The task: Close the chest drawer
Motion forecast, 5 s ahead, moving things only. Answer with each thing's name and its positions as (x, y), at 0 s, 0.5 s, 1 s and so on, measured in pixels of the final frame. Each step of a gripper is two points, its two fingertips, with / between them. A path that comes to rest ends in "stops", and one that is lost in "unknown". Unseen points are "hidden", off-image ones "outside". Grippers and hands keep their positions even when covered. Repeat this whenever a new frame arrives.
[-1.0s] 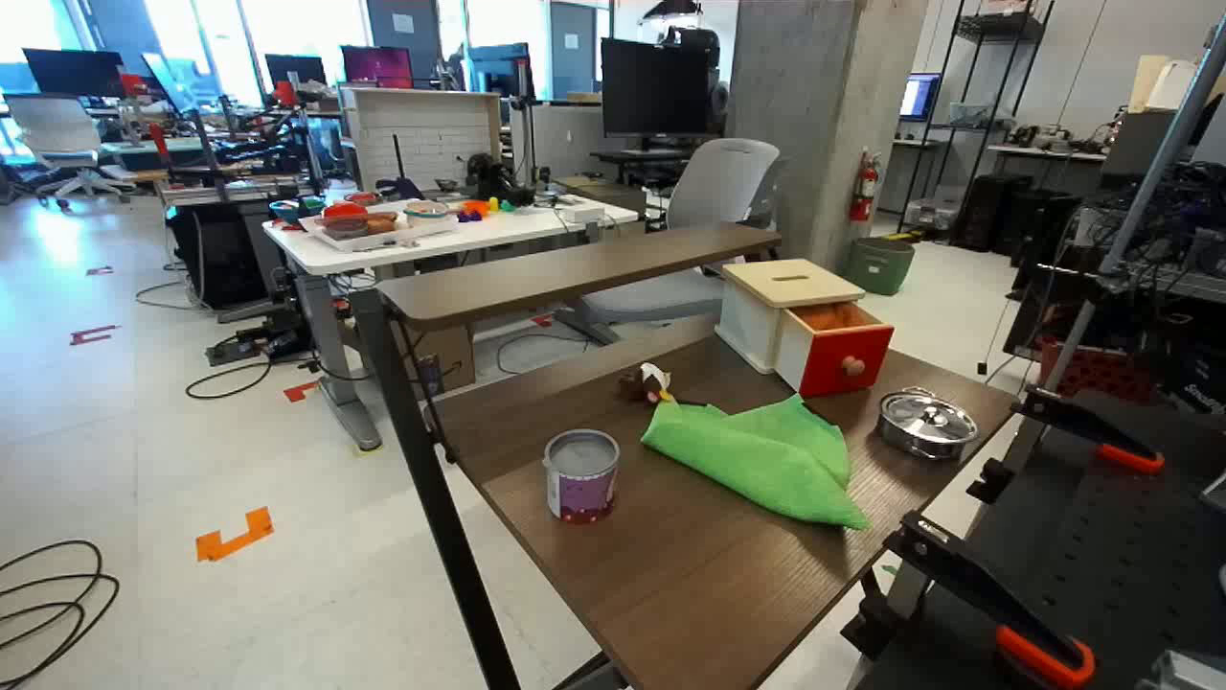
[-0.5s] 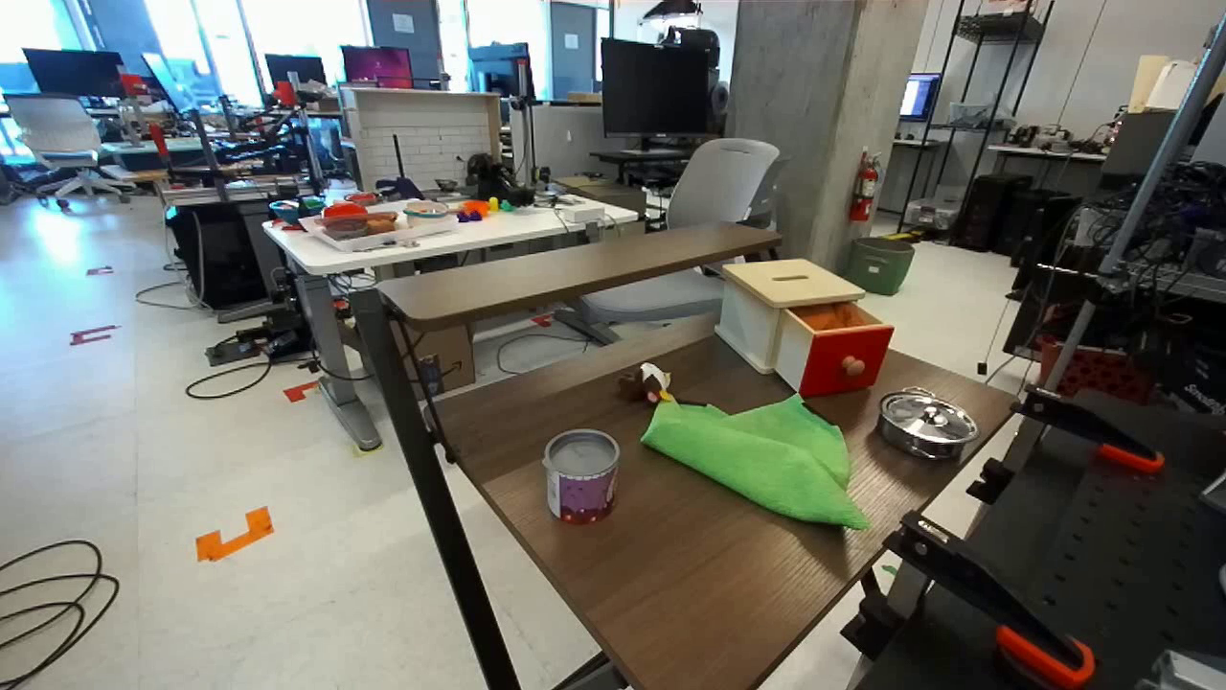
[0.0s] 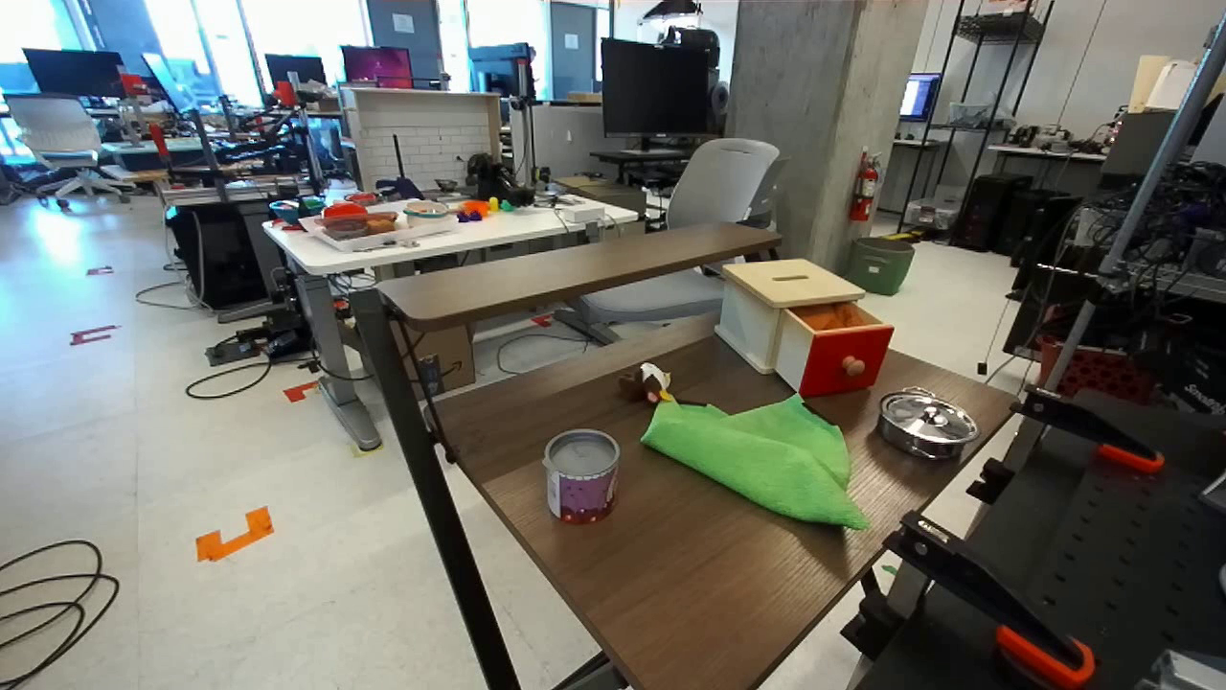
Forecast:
black robot gripper: outside outside outside outside outside outside outside (918, 281)/(1003, 275) (897, 311)/(977, 307) (865, 339)/(940, 337) (831, 354)/(900, 356)

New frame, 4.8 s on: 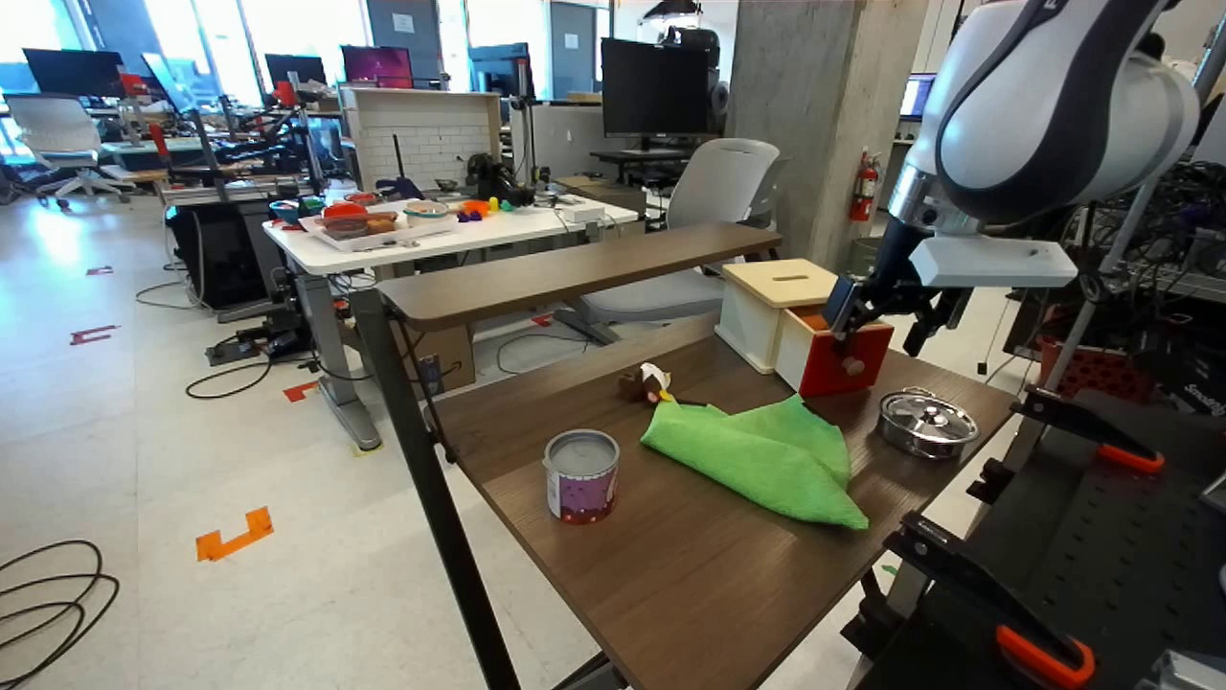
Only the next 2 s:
red wooden drawer: (831, 349) (826, 346) (809, 333) stops
black robot gripper: (839, 353)/(910, 355) (819, 355)/(885, 357) (799, 334)/(863, 338) (792, 326)/(855, 330) (818, 326)/(883, 326)

